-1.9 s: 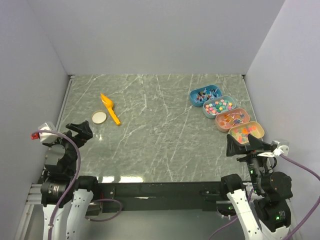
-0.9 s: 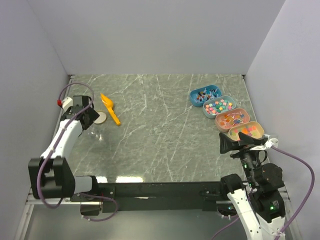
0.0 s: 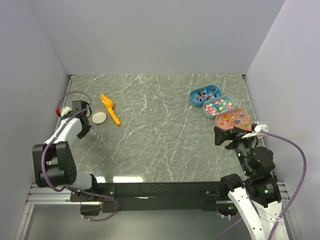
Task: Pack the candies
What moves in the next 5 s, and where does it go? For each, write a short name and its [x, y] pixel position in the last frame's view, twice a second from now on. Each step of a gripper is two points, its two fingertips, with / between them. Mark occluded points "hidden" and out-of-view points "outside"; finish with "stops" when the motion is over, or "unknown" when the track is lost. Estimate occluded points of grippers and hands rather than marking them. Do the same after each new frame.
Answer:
clear plastic jar: [94, 132] [124, 129] [141, 130] [158, 132] [171, 134] [171, 134] [171, 134] [171, 134] [171, 134] [171, 134] [175, 142]
blue lollipop tray: [206, 95] [206, 95] [206, 95] [206, 95] [206, 95] [206, 95] [206, 96] [200, 99] [177, 109] [165, 118] [165, 132]
portion of lollipop candies: [206, 95] [206, 95] [206, 95] [206, 95] [206, 95] [206, 95] [206, 95] [200, 99] [177, 109] [165, 118] [165, 132]
robot's left gripper: [82, 135]/[82, 135] [117, 124]/[117, 124] [162, 129]/[162, 129] [156, 127]/[169, 129] [124, 113]/[142, 112] [109, 120]/[127, 118] [106, 120]/[124, 118] stops
robot's right gripper: [215, 126]/[232, 126] [212, 128]/[229, 126] [213, 130]/[230, 128] [209, 130]/[225, 128] [196, 110]/[213, 112] [186, 94]/[197, 94] [186, 95]/[192, 96] [180, 102]/[182, 102] [159, 111]/[160, 111] [147, 120]/[148, 119] [148, 135]/[149, 135]

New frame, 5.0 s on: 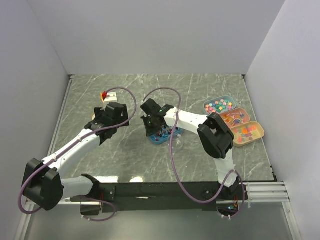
blue lollipop tray: [165, 133] [160, 128] stops
orange scoop: [110, 108] hidden hidden hidden [110, 108] [111, 106] [112, 106] [113, 106] [112, 105] [113, 105] [117, 102]
portion of lollipop candies: [165, 133] [160, 127] stops
robot's left gripper: [106, 120]/[123, 118] [104, 120]/[122, 117] [99, 119]/[115, 112] [106, 120]/[114, 112] [109, 120]/[113, 114] [110, 117]/[114, 113] [112, 116]/[117, 110] [111, 115]/[117, 107] [113, 112]/[118, 106] [116, 112]/[117, 110] [116, 107]/[119, 105]
robot's right gripper: [148, 135]/[148, 135] [143, 131]/[144, 130] [138, 125]/[146, 121] [153, 124]/[163, 121] [161, 120]/[170, 116] [162, 119]/[171, 116] [162, 119]/[171, 116] [162, 119]/[171, 116] [162, 121]/[171, 117] [163, 121]/[172, 118] [162, 116]/[171, 114]

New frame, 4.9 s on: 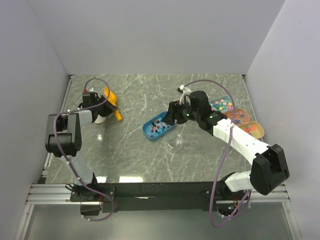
orange scoop: [113, 103] [139, 100] [159, 112] [163, 117] [164, 119] stops
robot's left gripper: [115, 110]/[117, 108] [135, 105]/[138, 106] [152, 119]/[155, 123] [151, 121]/[153, 124] [153, 121]/[156, 124] [154, 120]/[156, 124] [137, 105]/[148, 117] [146, 116]/[154, 128] [152, 118]/[158, 127] [152, 120]/[156, 126] [152, 119]/[156, 126]
robot's right gripper: [162, 119]/[171, 117] [171, 95]/[180, 97] [173, 98]/[182, 102] [177, 104]/[185, 106] [175, 108]/[181, 110] [175, 110]/[176, 111] [177, 114]/[178, 115] stops

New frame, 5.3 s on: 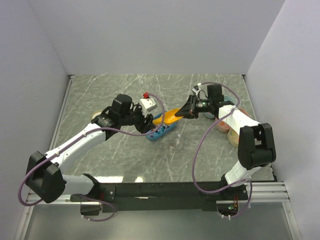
orange scoop: [165, 119] [165, 119] [164, 120] [163, 120] [161, 121] [160, 121] [154, 120] [145, 119] [138, 121] [138, 124] [139, 127]
robot's left gripper: [151, 119]/[156, 127] [152, 120]/[155, 127] [151, 122]/[155, 129] [151, 125]/[153, 128] [148, 125]/[150, 128] [147, 125]/[150, 128] [145, 125]/[147, 128] [135, 124]/[138, 126] [130, 125]/[133, 127] [130, 126]/[133, 128] [133, 129]/[136, 132]
robot's right gripper: [175, 115]/[176, 115] [175, 116]/[175, 116] [173, 116]/[174, 117] [173, 117]/[174, 117] [171, 118]/[171, 118] [170, 119]/[170, 120] [168, 118]/[169, 120] [170, 106]/[175, 107] [170, 117]/[174, 116] [174, 113]/[178, 111] [174, 115]/[176, 115]

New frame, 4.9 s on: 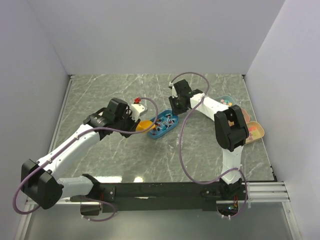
orange scoop: [139, 127] [139, 128] [143, 128] [149, 127] hidden [154, 127] [156, 127] [156, 128] [156, 129] [154, 129] [152, 128]
robot's left gripper: [132, 129]/[135, 132] [133, 129]/[135, 133] [134, 127]/[136, 131] [134, 125]/[135, 129] [134, 125]/[135, 130] [140, 126]/[141, 130] [147, 127]/[148, 131] [145, 131]/[147, 135] [145, 132]/[147, 136] [143, 133]/[145, 136] [141, 134]/[143, 137]
robot's right gripper: [173, 115]/[176, 114] [176, 117]/[176, 117] [176, 118]/[176, 118] [176, 117]/[176, 117] [175, 117]/[175, 117] [173, 120]/[173, 120] [173, 120]/[173, 120] [173, 120]/[173, 120] stops

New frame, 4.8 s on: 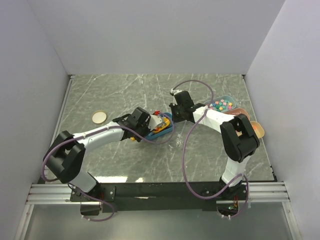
orange scoop: [153, 128] [151, 128] [152, 130] [155, 137] hidden hidden [158, 136] stops
portion of lollipop candies: [161, 125] [160, 124] [161, 127] hidden hidden hidden hidden hidden hidden hidden [175, 145]
robot's left gripper: [141, 133]/[144, 137] [140, 132]/[142, 135] [137, 133]/[139, 137] [142, 140]/[143, 144] [145, 139]/[145, 144] [145, 135]/[145, 140] [146, 135]/[146, 140] [148, 133]/[147, 138] [149, 133]/[148, 138] [151, 135]/[150, 140] [148, 137]/[147, 141]
robot's right gripper: [173, 119]/[174, 119] [171, 118]/[176, 117] [180, 109]/[192, 109] [189, 116]/[202, 117] [192, 122]/[206, 123] [193, 124]/[207, 126] [192, 126]/[206, 127] [191, 125]/[204, 127] [188, 125]/[201, 127] [187, 125]/[200, 126] [184, 125]/[196, 126]

